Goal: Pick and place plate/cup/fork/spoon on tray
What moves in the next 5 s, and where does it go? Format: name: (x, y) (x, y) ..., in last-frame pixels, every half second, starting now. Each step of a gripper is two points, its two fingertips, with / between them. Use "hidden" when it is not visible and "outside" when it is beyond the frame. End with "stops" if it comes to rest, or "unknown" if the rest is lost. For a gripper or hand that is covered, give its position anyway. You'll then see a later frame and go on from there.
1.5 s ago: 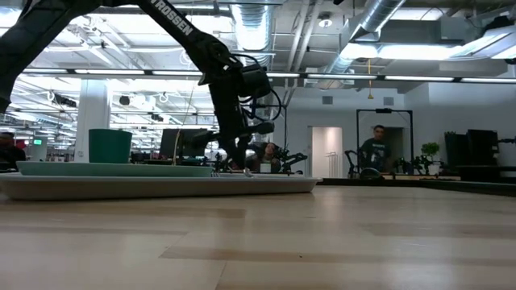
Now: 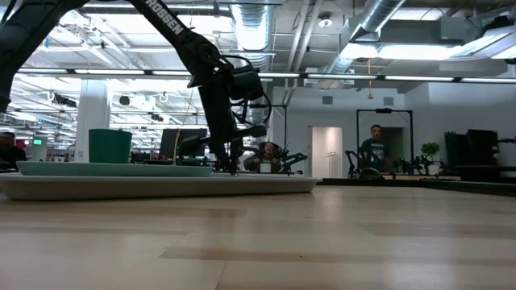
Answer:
robot's left gripper: (233, 173)/(233, 173) (233, 171)/(240, 170) (241, 90)/(248, 85) outside outside (156, 20)/(155, 9) (146, 57)/(146, 46) (144, 75)/(144, 65) (143, 82)/(144, 73) stops
robot's right gripper: outside outside outside outside outside outside/(384, 2) (409, 30)/(405, 40) outside/(425, 12) (406, 60)/(399, 71) (403, 77)/(397, 86) (403, 78)/(397, 87)

